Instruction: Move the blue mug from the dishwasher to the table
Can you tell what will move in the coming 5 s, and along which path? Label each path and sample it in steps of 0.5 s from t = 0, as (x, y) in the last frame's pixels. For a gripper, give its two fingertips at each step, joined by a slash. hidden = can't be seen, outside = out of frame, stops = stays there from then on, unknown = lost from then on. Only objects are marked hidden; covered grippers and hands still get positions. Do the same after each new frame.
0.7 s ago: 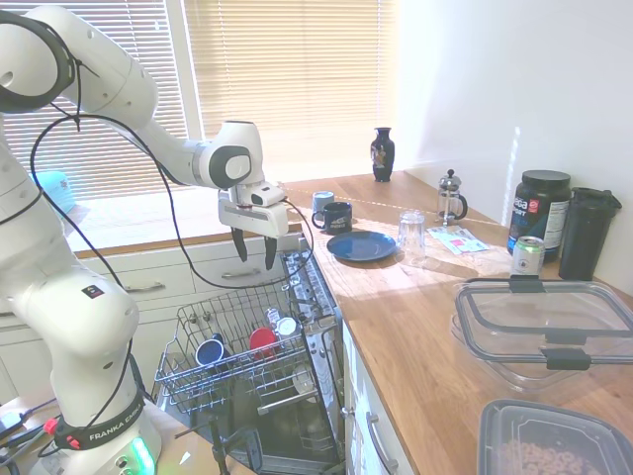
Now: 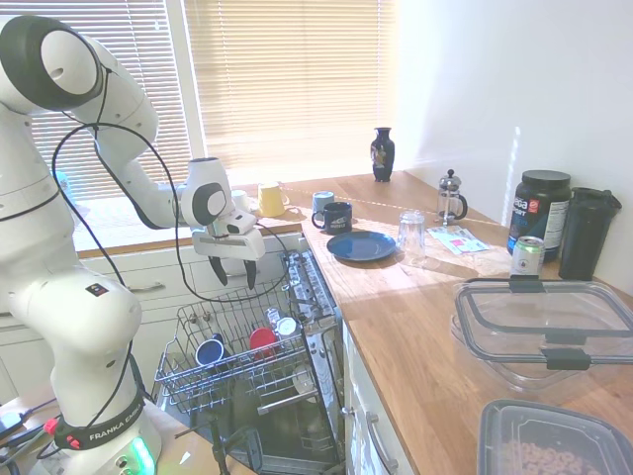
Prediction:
gripper: (253, 284)/(229, 280) (242, 298)/(215, 299) (229, 317)/(205, 320) (239, 336)/(216, 338) (235, 346)/(212, 349) (233, 350)/(210, 353) (227, 351)/(211, 352) (220, 351)/(215, 352) (218, 351)/(216, 351) (214, 342)/(213, 343) (216, 336)/(215, 336)

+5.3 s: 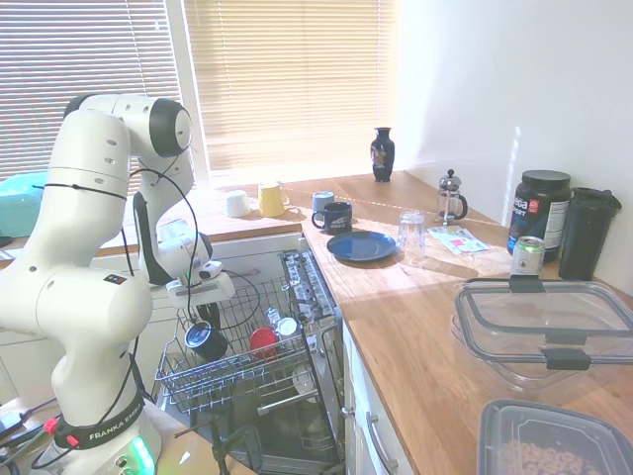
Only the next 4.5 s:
dark blue mug with white rim: (207, 341) (229, 313) (252, 284) (277, 265) (315, 256) (352, 261) (380, 268) (389, 270) (398, 273) (404, 274)
gripper: (217, 327)/(215, 327) (237, 299)/(235, 300) (266, 274)/(265, 275) (292, 252)/(290, 252) (330, 245)/(329, 245) (362, 249)/(360, 250) (387, 256)/(385, 256) (406, 266)/(403, 266) (413, 268)/(411, 268) (424, 260)/(415, 260)

